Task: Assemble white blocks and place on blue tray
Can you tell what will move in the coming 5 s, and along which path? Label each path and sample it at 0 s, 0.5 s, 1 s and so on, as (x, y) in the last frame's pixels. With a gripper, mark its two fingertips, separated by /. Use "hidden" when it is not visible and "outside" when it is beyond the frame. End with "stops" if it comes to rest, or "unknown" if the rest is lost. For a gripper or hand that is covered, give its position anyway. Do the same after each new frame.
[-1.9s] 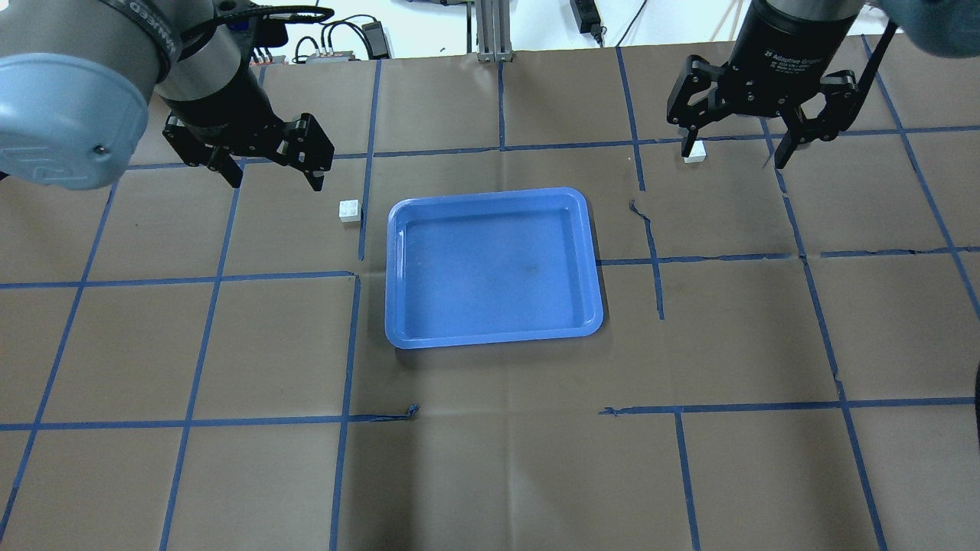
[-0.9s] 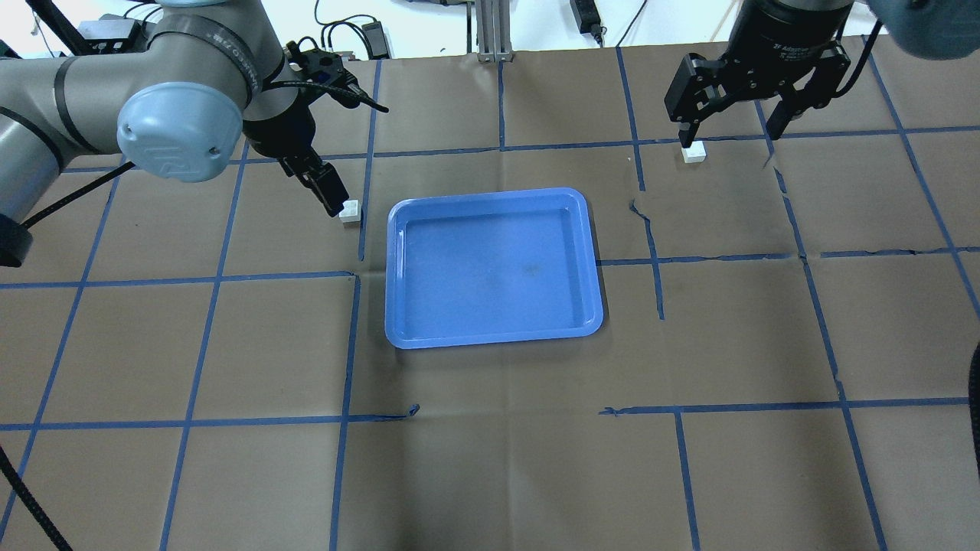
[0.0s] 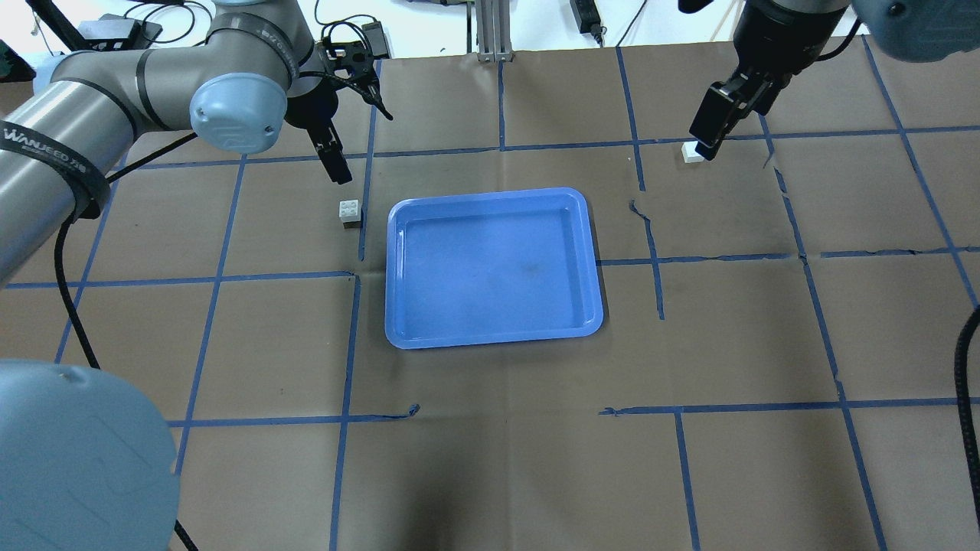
white block: (349, 211) (349, 211) (349, 211) (349, 211) (349, 211) (353, 204) (366, 197) (391, 197) (454, 230) (463, 241) (474, 258)
robot's left gripper: (335, 128)/(345, 173) (345, 135)/(340, 180) (348, 152)/(338, 193) (351, 179)/(340, 218) (347, 195)/(339, 222) (348, 198)/(344, 213) (345, 187)/(342, 203) (404, 196)/(404, 213) (445, 224)/(446, 240) (463, 244)/(464, 260) (467, 259)/(468, 275)
robot's right gripper: (722, 151)/(759, 105) (789, 131)/(798, 82) (810, 60)/(800, 11) (791, 67)/(773, 22) (758, 104)/(741, 62) (737, 138)/(723, 100) (720, 154)/(708, 116) (712, 158)/(700, 119) (704, 169)/(692, 130) (703, 170)/(691, 132) (698, 166)/(690, 139)

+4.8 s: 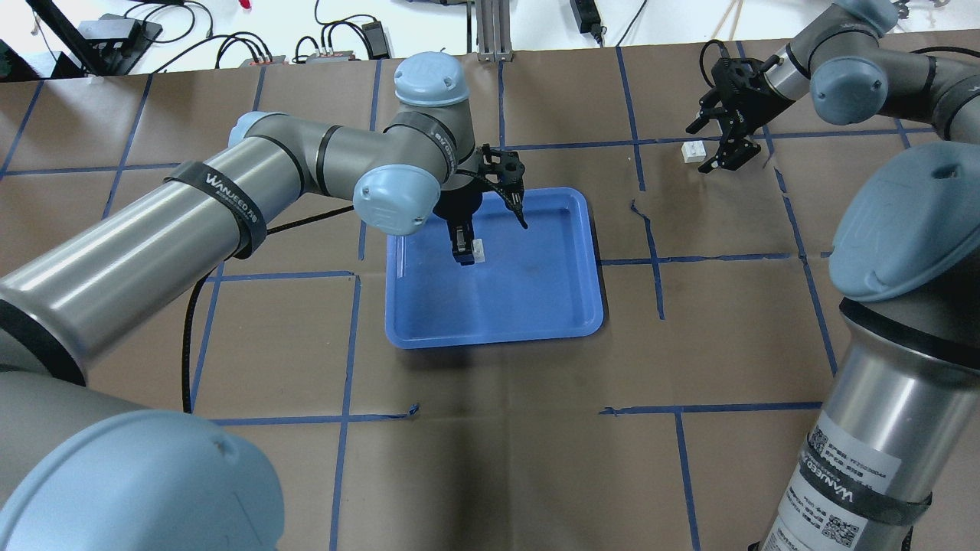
white block: (473, 251) (474, 268) (475, 276) stops
white block: (694, 152) (694, 152) (694, 150) (698, 140) (704, 128) (690, 143) (651, 176) (580, 194) (544, 209) (536, 225) (513, 241)
robot's left gripper: (467, 252)/(469, 269) (466, 265)/(468, 282) (465, 266)/(466, 286) (463, 252)/(465, 288) (455, 232)/(460, 274) (409, 221)/(421, 269) (364, 230)/(377, 278) (353, 234)/(366, 281) (353, 241)/(366, 287) stops
robot's right gripper: (700, 168)/(690, 137) (697, 163)/(690, 140) (696, 158)/(691, 142) (700, 147)/(696, 132) (710, 129)/(706, 113) (699, 152)/(695, 135) (651, 188)/(650, 170) (577, 206)/(580, 188) (541, 220)/(545, 202) (530, 236)/(535, 218) (508, 250)/(512, 231)

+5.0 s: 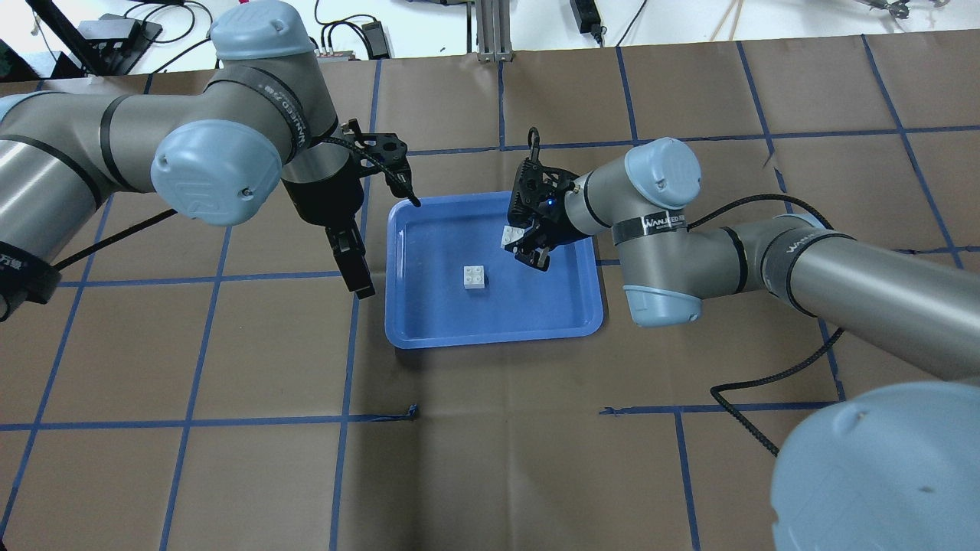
white block: (513, 239) (508, 257) (505, 272) (500, 275) stops
robot's left gripper: (353, 247)/(366, 293) (353, 249)/(366, 295) (344, 257)/(356, 304) (321, 252)/(337, 296) (296, 233)/(337, 268) (275, 199)/(335, 220) (256, 188)/(327, 195) (247, 185)/(323, 186) (246, 184)/(321, 185) (239, 183)/(314, 183) (234, 183)/(309, 182)
robot's right gripper: (510, 248)/(514, 229) (505, 269)/(507, 250) (503, 283)/(505, 264) (499, 285)/(500, 266) (498, 284)/(500, 265) stops

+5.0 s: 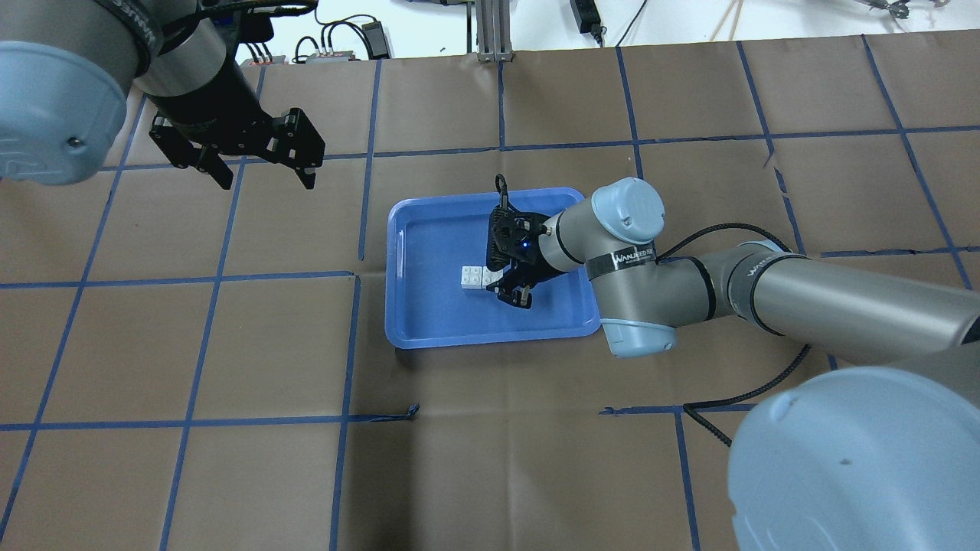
robot's left gripper: (234, 183)/(309, 182) (213, 186)/(286, 181) (197, 186)/(270, 179) (193, 183)/(266, 175) (184, 183)/(257, 175) (177, 187)/(251, 177) (173, 189)/(246, 178) (164, 188)/(238, 176) (157, 183)/(231, 170) stops
robot's right gripper: (491, 288)/(493, 269) (492, 288)/(493, 269) (492, 292)/(494, 265) (492, 292)/(494, 264) (493, 300)/(500, 251) (495, 289)/(504, 240) (518, 271)/(530, 224) (570, 235)/(602, 196) (628, 187)/(688, 166) (672, 156)/(750, 150) (682, 150)/(766, 153)

